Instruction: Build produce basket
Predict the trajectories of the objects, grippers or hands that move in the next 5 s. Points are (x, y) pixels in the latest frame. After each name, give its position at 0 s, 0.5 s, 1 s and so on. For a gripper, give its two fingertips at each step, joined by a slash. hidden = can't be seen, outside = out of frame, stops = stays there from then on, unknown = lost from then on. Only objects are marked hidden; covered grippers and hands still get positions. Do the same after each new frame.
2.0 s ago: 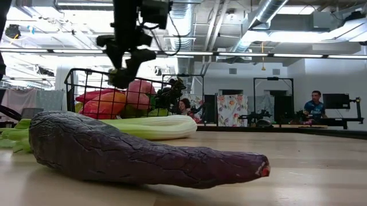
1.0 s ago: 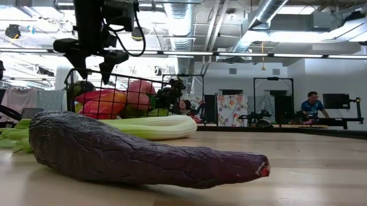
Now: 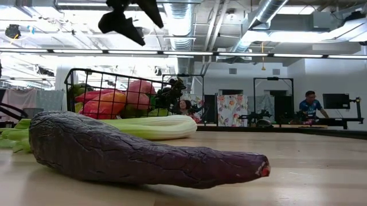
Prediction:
robot's left gripper: (145, 46)/(161, 32) (143, 40)/(160, 20) (142, 37)/(161, 17) (140, 38)/(161, 16) (149, 25)/outside (160, 16)/outside (153, 15)/outside (161, 16)/outside (177, 22)/outside (183, 28)/outside (177, 35)/(190, 5)

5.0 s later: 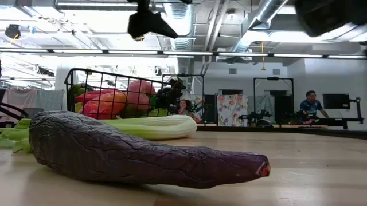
purple sweet potato: (136, 156) (136, 156) (136, 156) (136, 156) (136, 156) (136, 156) (136, 156) (134, 155) (133, 155) (133, 149) (141, 146)
robot's left gripper: (177, 35)/(190, 5) (186, 40)/(202, 7) (194, 37)/(210, 7) (199, 34)/(213, 5) outside (164, 35)/outside (150, 83)/(73, 39) (155, 105)/(86, 79) (163, 120)/(103, 108) (129, 153)/(56, 161) (121, 155)/(82, 162)
robot's right gripper: outside (296, 71)/(284, 87) (270, 57)/(251, 75) (272, 59)/(266, 81) (313, 56)/(306, 87) outside/(353, 116) outside/(359, 109) (336, 59)/(331, 102) (330, 61)/(324, 101) (322, 73)/(319, 105) (309, 80)/(310, 107)

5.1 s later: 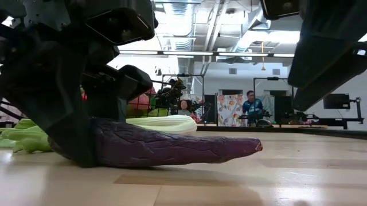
purple sweet potato: (143, 146) (142, 141) (152, 125) (169, 92) (168, 45) (160, 17) (141, 45) (128, 65) (125, 77) (130, 92) (130, 92)
robot's left gripper: (118, 156)/(88, 161) (111, 155)/(92, 158) (135, 135)/(125, 136) (157, 113)/(152, 113) (173, 60)/(172, 57) (159, 27)/(162, 24) (146, 49)/(150, 48) (127, 71)/(133, 70) (123, 81)/(131, 80) (130, 77)/(144, 74) (154, 45)/(163, 32)
robot's right gripper: (304, 82)/(308, 108) (302, 84)/(309, 109) (312, 91)/(321, 113) (323, 97)/(333, 115) (325, 72)/(326, 84) (326, 25)/(324, 36) outside outside outside outside outside/(310, 1)

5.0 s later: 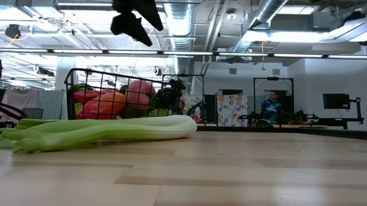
celery bunch: (97, 132) (97, 132) (97, 132) (97, 132) (98, 130) (102, 124) (132, 87) (165, 24) (150, 2) hidden hidden
robot's left gripper: (154, 45)/(163, 32) (142, 54)/(154, 40) (149, 96)/(165, 90) (142, 110)/(158, 111) (135, 139)/(151, 143) (139, 145)/(143, 146) (177, 106)/(181, 105) (216, 36)/(220, 33) outside outside outside
robot's right gripper: outside/(310, 1) outside/(310, 2) outside/(313, 10) (313, 0)/(315, 16) outside/(315, 15) outside/(315, 14) outside/(315, 14) outside/(322, 16) outside/(319, 15) outside/(312, 14) (293, 0)/(302, 16)

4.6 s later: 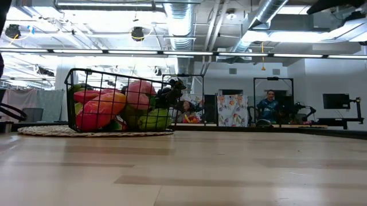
celery bunch: hidden hidden hidden hidden hidden hidden (127, 5) (144, 13) (140, 18) (134, 23) (128, 27)
robot's left gripper: outside outside outside outside outside outside (158, 3)/(160, 0) (159, 22)/(161, 20) (155, 29)/(157, 26) (151, 33)/(153, 31) (146, 38)/(147, 36)
robot's right gripper: outside/(309, 13) (291, 3)/(301, 18) (285, 18)/(295, 33) outside outside outside outside outside outside outside outside

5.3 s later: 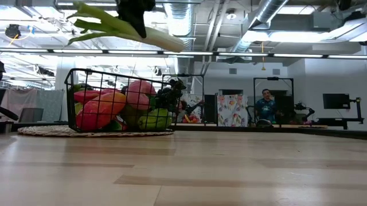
celery bunch: (126, 30) (116, 30) (107, 39) (108, 59) (111, 77) (111, 77) (107, 78) stops
robot's left gripper: (141, 40)/(143, 38) (137, 43)/(139, 41) (129, 48)/(133, 47) (131, 73)/(134, 73) (131, 85)/(134, 85) (127, 85)/(138, 86) (115, 80)/(129, 83) (117, 76)/(131, 79) (142, 38)/(156, 33) outside outside
robot's right gripper: outside outside outside/(304, 4) outside/(303, 4) outside/(303, 4) outside/(304, 4) outside/(304, 4) outside/(304, 4) outside/(304, 5) outside outside

